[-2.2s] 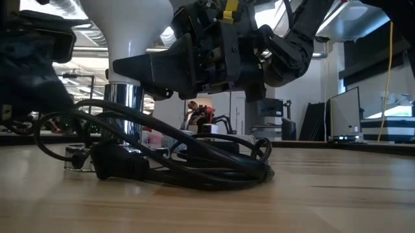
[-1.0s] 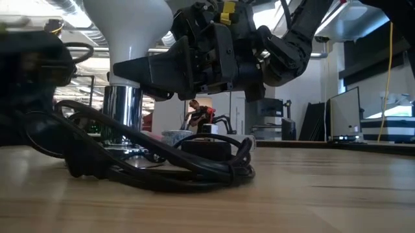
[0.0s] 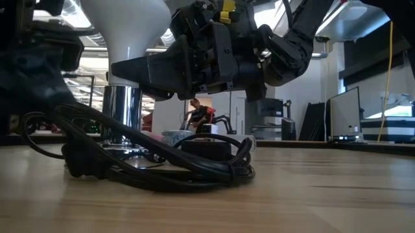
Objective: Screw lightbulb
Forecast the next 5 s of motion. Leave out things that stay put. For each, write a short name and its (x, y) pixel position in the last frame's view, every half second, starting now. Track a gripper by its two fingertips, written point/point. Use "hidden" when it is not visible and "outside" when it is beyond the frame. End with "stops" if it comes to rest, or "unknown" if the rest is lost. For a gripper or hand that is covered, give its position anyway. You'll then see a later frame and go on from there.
white lightbulb: (125, 36) (125, 37) (127, 37) (128, 36) (128, 36) (129, 36) (130, 36) (133, 34) (133, 34) (131, 34) (130, 34)
black power cord with switch: (147, 153) (142, 154) (103, 156) (55, 157) (55, 157) (58, 156) (62, 150) (38, 139) (33, 135) (35, 137) (39, 146)
robot's left gripper: (85, 124)/(85, 123) (77, 157)/(77, 157) (86, 152)/(86, 152) (103, 128)/(103, 128) (69, 50)/(69, 50) (63, 118)/(63, 118) (78, 149)/(78, 149) (61, 154)/(61, 154) (91, 147)/(91, 147) (91, 67)/(91, 67) (68, 98)/(68, 98)
robot's right gripper: (112, 74)/(107, 81) (112, 74)/(107, 81) (114, 72)/(107, 80) (115, 71)/(108, 80) (114, 68)/(107, 77) (115, 70)/(109, 78) (117, 68)/(109, 77) (122, 63)/(111, 73) (121, 64)/(110, 73) (116, 67)/(109, 75) (115, 68)/(108, 76)

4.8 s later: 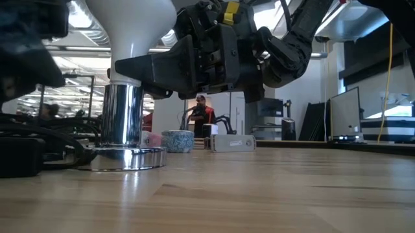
white lightbulb: (130, 34) (130, 34) (131, 34) (133, 34) (131, 33) (129, 35) (124, 40) (118, 41) (112, 42) (109, 43) hidden
chrome lamp socket base: (119, 135) (119, 135) (121, 135) (122, 135) (121, 134) (119, 134) (120, 133) (124, 134) (128, 134) stops
black power cord with switch: (39, 146) (40, 146) (48, 144) (57, 143) (58, 142) (63, 142) (81, 142) (108, 141) (136, 141) (152, 140) (152, 140)
robot's left gripper: (64, 83)/(64, 83) (87, 128)/(87, 128) (85, 156)/(85, 156) (94, 146)/(94, 146) (120, 130)/(120, 130) (74, 64)/(74, 64) (86, 121)/(86, 121) (92, 145)/(92, 145) (88, 150)/(88, 150) (94, 134)/(94, 134) (89, 93)/(89, 93)

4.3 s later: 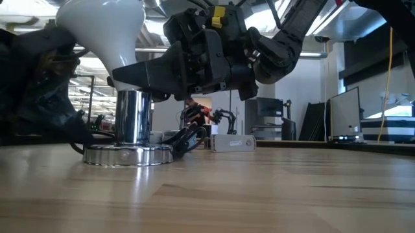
white lightbulb: (109, 43) hidden hidden hidden hidden hidden (243, 128) (238, 128) (231, 129) (225, 130) (222, 131)
robot's left gripper: (92, 140)/(92, 140) (94, 113)/(94, 113) (89, 66)/(89, 66) (93, 55)/(93, 55) stops
robot's right gripper: (113, 75)/(107, 82) (111, 64)/(106, 72) (112, 45)/(107, 54) outside/(131, 2) (168, 42)/(153, 52) (236, 101)/(217, 113) (267, 151)/(249, 156) (266, 152)/(246, 157) (269, 153)/(250, 159) (262, 141)/(246, 147) (261, 145)/(246, 147)

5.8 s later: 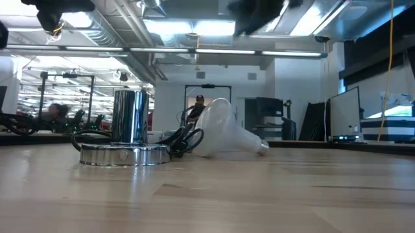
white lightbulb: (227, 131) (235, 129) (265, 128) (304, 129) (325, 131) (327, 131) (307, 129) (278, 129) (255, 130) (232, 131) (228, 131)
robot's left gripper: (95, 6)/(95, 6) (93, 3)/(93, 3) (89, 37)/(89, 37) (78, 42)/(78, 42) (71, 33)/(71, 33) (66, 44)/(66, 44) (62, 78)/(62, 78) (78, 77)/(78, 77) (101, 73)/(101, 73) (110, 66)/(110, 66) (111, 65)/(111, 65)
robot's right gripper: (245, 35)/(234, 38) outside (291, 15)/(285, 19) (291, 48)/(284, 51) (290, 72)/(283, 74) (288, 101)/(282, 99) (290, 112)/(285, 110) (289, 99)/(284, 98) (293, 65)/(289, 66) (298, 44)/(294, 47) (316, 105)/(308, 103)

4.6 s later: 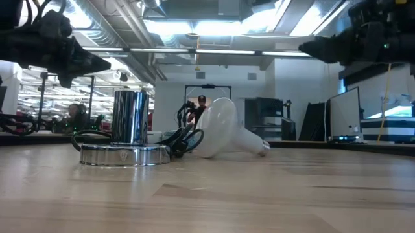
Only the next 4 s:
white lightbulb: (228, 131) (229, 131) (229, 130) (232, 130) (250, 129) (279, 128) (310, 129) (319, 130) (313, 129)
robot's left gripper: (110, 66)/(110, 66) (110, 63)/(110, 63) (109, 56)/(109, 56) stops
robot's right gripper: (300, 43)/(296, 46) (325, 120)/(315, 118) (323, 100)/(315, 99) (324, 69)/(317, 70) (325, 61)/(319, 63) stops

